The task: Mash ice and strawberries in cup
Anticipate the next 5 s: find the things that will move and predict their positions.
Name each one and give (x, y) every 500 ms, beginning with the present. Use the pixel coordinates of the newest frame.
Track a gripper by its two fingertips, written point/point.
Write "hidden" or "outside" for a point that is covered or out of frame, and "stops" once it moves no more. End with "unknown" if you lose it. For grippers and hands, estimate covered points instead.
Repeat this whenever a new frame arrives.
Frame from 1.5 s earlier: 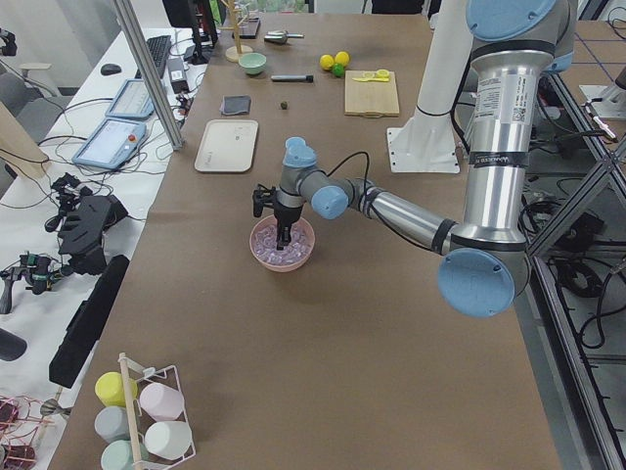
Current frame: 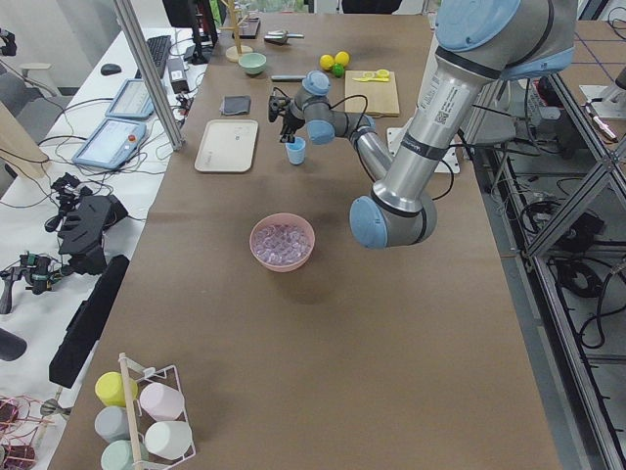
robot's left gripper: (282, 142)/(282, 137) (289, 144)/(289, 138) (293, 146)/(293, 139) (293, 144)/(293, 124) (285, 128)/(285, 107) (256, 141)/(259, 120) (246, 192)/(252, 167) (246, 215)/(253, 188) stops
robot's right gripper: (306, 7)/outside (306, 7)/outside (306, 7)/outside (303, 7)/outside (292, 15)/(288, 5) (286, 34)/(281, 24) (289, 60)/(284, 51) (285, 83)/(279, 73) (283, 102)/(276, 91) (284, 108)/(277, 98) (286, 109)/(279, 100)

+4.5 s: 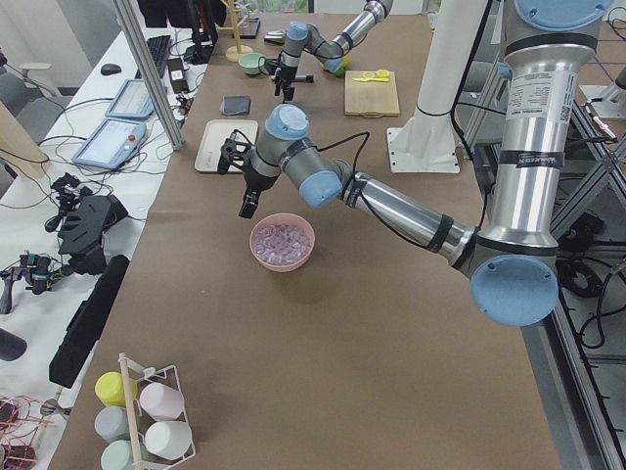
robot's right gripper: (284, 108)/(277, 98) (286, 109)/(279, 100) (286, 111)/(280, 102) (285, 110)/(282, 106) (280, 107)/(277, 104) (276, 110)/(273, 107) (289, 131)/(287, 127) (297, 142)/(295, 137) (302, 146)/(297, 138) (294, 130)/(288, 119) (275, 79)/(275, 70)

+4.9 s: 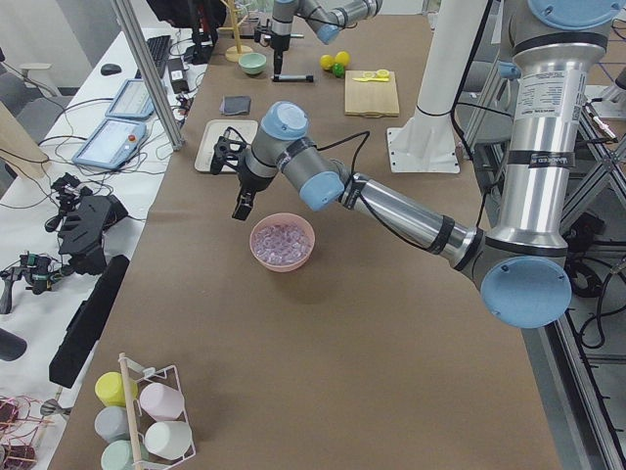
steel muddler with black tip: (292, 78) (292, 78) (292, 78) (292, 78) (292, 78) (292, 78) (292, 78) (292, 78) (288, 70) (280, 55) (273, 44)
robot's left gripper: (236, 218)/(243, 189) (226, 217)/(236, 189) (225, 215)/(235, 188) (221, 211)/(233, 184) (217, 207)/(228, 181) (216, 207)/(228, 181) (216, 207)/(228, 180) (216, 207)/(228, 180) (218, 206)/(230, 180) (217, 207)/(230, 180) (220, 248)/(226, 216)
robot's right gripper: (276, 85)/(276, 75) (277, 65)/(281, 55) (281, 72)/(284, 62) (278, 82)/(281, 72) (278, 84)/(280, 73) (278, 83)/(279, 73) (277, 83)/(278, 74) (277, 82)/(278, 79) (271, 74)/(271, 71) (261, 48)/(261, 46) (253, 39)/(252, 37)

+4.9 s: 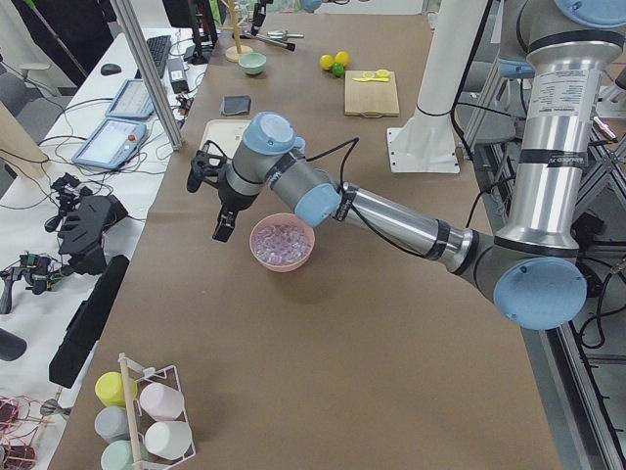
steel muddler with black tip: (273, 41) (276, 60) (280, 77) (291, 90) (301, 104) (300, 106) (298, 108) (294, 113) (290, 118) (289, 122) (288, 125)
robot's left gripper: (217, 237)/(226, 206) (245, 320)/(239, 280) (275, 376)/(258, 333) (289, 402)/(266, 358) (294, 415)/(270, 372) (297, 419)/(272, 377) (297, 421)/(272, 378) stops
robot's right gripper: (253, 38)/(253, 36) (258, 57)/(256, 56) (273, 76)/(270, 74) (289, 88)/(286, 85) (292, 88)/(289, 86) (294, 92)/(291, 90) (290, 93)/(287, 91) (286, 98)/(282, 95) (283, 103)/(280, 100) (282, 108)/(279, 105) (282, 114)/(279, 111)

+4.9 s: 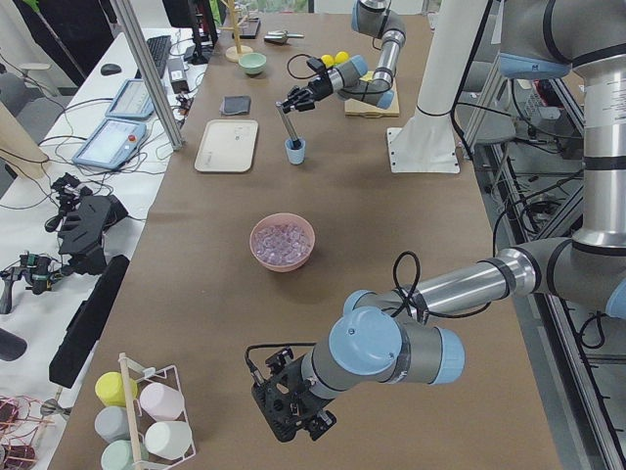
steel muddler with black tip: (289, 125) (288, 120) (288, 115) (286, 117) (284, 122) (282, 127) (280, 127) (279, 127) (269, 114) (256, 95) (247, 76)
robot's left gripper: (298, 425)/(273, 382) (298, 425)/(274, 383) (297, 424)/(273, 382) (296, 424)/(271, 382) (295, 425)/(270, 382) (294, 425)/(269, 382) (293, 425)/(268, 382) (293, 426)/(268, 383) (294, 426)/(269, 383) (291, 424)/(267, 381) (279, 405)/(259, 360)
robot's right gripper: (282, 113)/(279, 110) (282, 115)/(279, 112) (281, 102)/(278, 99) (275, 100)/(272, 97) (273, 110)/(270, 106) (272, 116)/(269, 112) (270, 117)/(268, 113) (270, 117)/(267, 114) (263, 104)/(261, 101) (248, 80)/(245, 77) (227, 65)/(225, 61)

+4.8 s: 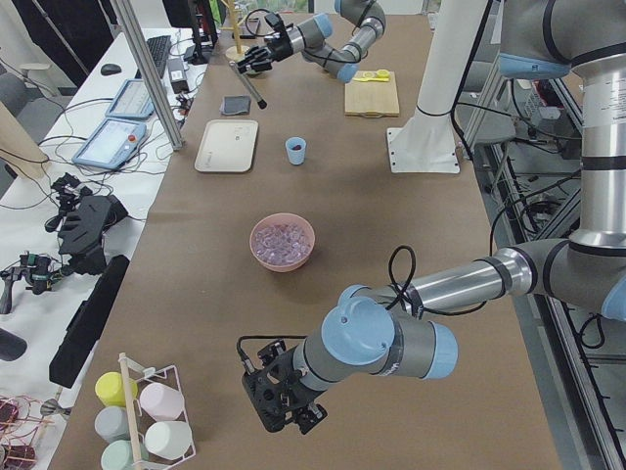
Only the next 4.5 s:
steel muddler with black tip: (248, 85) (246, 65) (248, 51) (264, 57) (280, 63) (283, 65) (286, 66) (289, 68) stops
robot's left gripper: (287, 416)/(263, 372) (272, 394)/(258, 347) (260, 372)/(256, 325) (252, 354)/(254, 309) (246, 342)/(250, 299) (238, 335)/(244, 293) (238, 334)/(245, 292) (239, 335)/(245, 293) (240, 337)/(246, 296) (240, 340)/(246, 298)
robot's right gripper: (235, 70)/(233, 67) (222, 53)/(221, 49) (235, 43)/(235, 41) (250, 50)/(251, 47) (264, 69)/(264, 66) (270, 72)/(270, 69) (272, 71)/(272, 68) (274, 74)/(274, 70) stops

